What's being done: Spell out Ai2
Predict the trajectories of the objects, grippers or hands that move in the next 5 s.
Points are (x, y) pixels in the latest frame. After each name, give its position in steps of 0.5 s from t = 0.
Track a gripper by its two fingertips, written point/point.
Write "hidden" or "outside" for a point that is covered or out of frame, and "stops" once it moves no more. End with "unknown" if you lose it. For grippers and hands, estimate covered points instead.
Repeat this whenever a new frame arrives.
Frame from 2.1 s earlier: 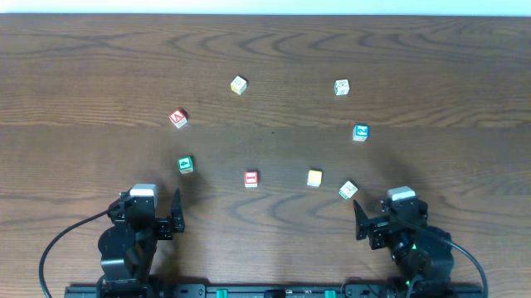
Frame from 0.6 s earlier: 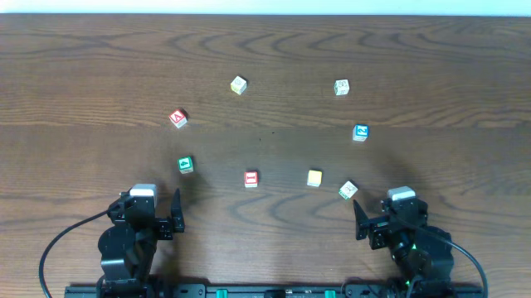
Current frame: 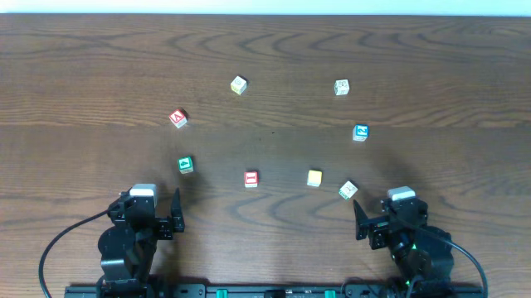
robot's left gripper: (135, 188)/(177, 190) (148, 183)/(188, 189) (175, 161)/(211, 176) (222, 146)/(258, 161) (237, 156)/(271, 169) (234, 173)/(270, 179) (239, 180)/(264, 180) (245, 179)/(258, 179) (243, 177)/(253, 178) (252, 154)/(261, 160) (272, 161)/(280, 168)

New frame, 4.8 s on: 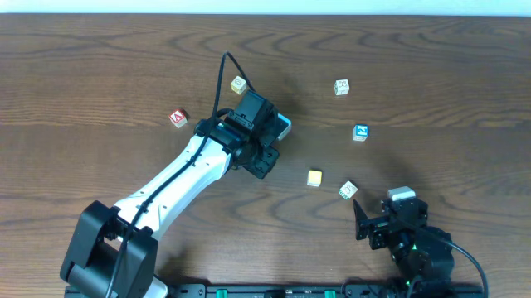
robot's left gripper: (266, 157)/(274, 164) (267, 154)/(275, 160) (267, 126)/(270, 135) (276, 117)/(276, 127) (271, 128)/(269, 137) (274, 124)/(272, 133) (274, 126)/(272, 135) (274, 125)/(272, 135) (275, 121)/(272, 137) (274, 114)/(269, 140) (257, 84)/(261, 122)

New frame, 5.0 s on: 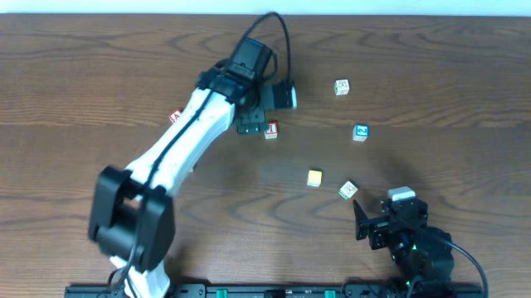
red letter A block: (178, 118) hidden hidden hidden (178, 118) (178, 118) (178, 118) hidden hidden (255, 131) (255, 131)
robot's left gripper: (257, 84)/(261, 122) (180, 81)/(223, 95) (190, 96)/(232, 89) (163, 126)/(187, 99) (173, 129)/(189, 106) (174, 125)/(186, 109) (177, 121)/(183, 114) (194, 117)/(202, 113) (248, 128)/(257, 129) (253, 132)/(262, 132) (253, 131)/(262, 131)

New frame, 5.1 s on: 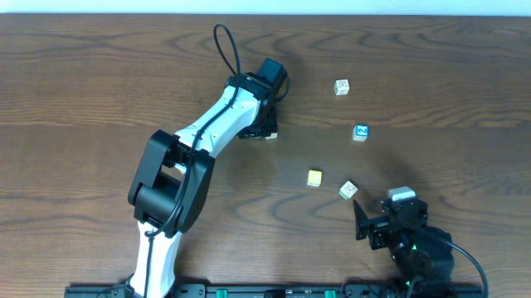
robot's left gripper: (253, 131)/(262, 131) (250, 134)/(260, 133) (251, 133)/(260, 133) (252, 131)/(261, 131) (249, 131)/(264, 131) (246, 123)/(262, 123) (247, 113)/(263, 114) (243, 92)/(244, 92) (179, 86)/(212, 76) (168, 70)/(206, 56) (171, 52)/(209, 37)
robot's right gripper: (355, 202)/(397, 192) (355, 202)/(397, 192) (355, 202)/(397, 192) (355, 202)/(397, 192) (355, 202)/(397, 192) (355, 202)/(397, 192) (355, 202)/(397, 192) (355, 202)/(397, 192) (352, 183)/(392, 174) (362, 164)/(380, 163) (358, 118)/(393, 134)

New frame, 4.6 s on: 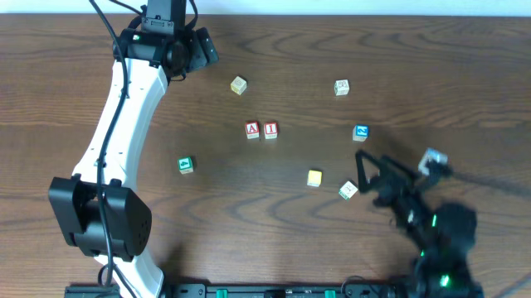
blue number 2 block: (360, 132) (360, 132) (360, 132) (360, 133) (358, 133) (356, 133) (357, 136) (353, 134) (342, 125) (329, 116) (306, 113)
robot's left gripper: (168, 63)/(207, 49) (172, 52)/(210, 38) (177, 59)/(214, 43) (177, 60)/(214, 44) (177, 60)/(214, 44) (177, 60)/(213, 44) (177, 60)/(213, 44) (176, 61)/(213, 45) (176, 62)/(213, 46) (176, 65)/(213, 49) (163, 67)/(200, 50)
robot's right gripper: (360, 153)/(380, 158) (358, 113)/(394, 128) (353, 125)/(387, 128) (352, 130)/(375, 133) (344, 130)/(364, 132) (352, 132)/(362, 133) (354, 131)/(362, 133) (356, 133)/(362, 139) (355, 122)/(359, 130) (327, 106)/(331, 113) (305, 102)/(309, 109)

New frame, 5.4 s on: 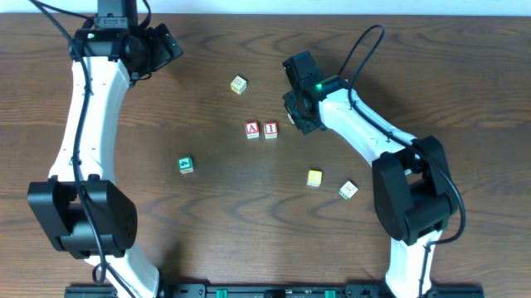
robot's left gripper: (139, 68)/(173, 47) (138, 69)/(172, 47) (138, 71)/(172, 49) (138, 71)/(172, 49) (138, 71)/(172, 49) (138, 71)/(172, 49) (148, 72)/(176, 58) (203, 113)/(203, 112) (228, 121)/(228, 121) (221, 119)/(221, 119) (231, 125)/(231, 125)
robot's right gripper: (296, 110)/(300, 117) (289, 113)/(293, 121) (290, 118)/(294, 126) (288, 118)/(292, 126) (287, 115)/(294, 129) (281, 111)/(292, 131) (289, 106)/(304, 122) (310, 96)/(310, 96) (311, 112)/(311, 112) (328, 109)/(328, 109) (308, 118)/(308, 118)

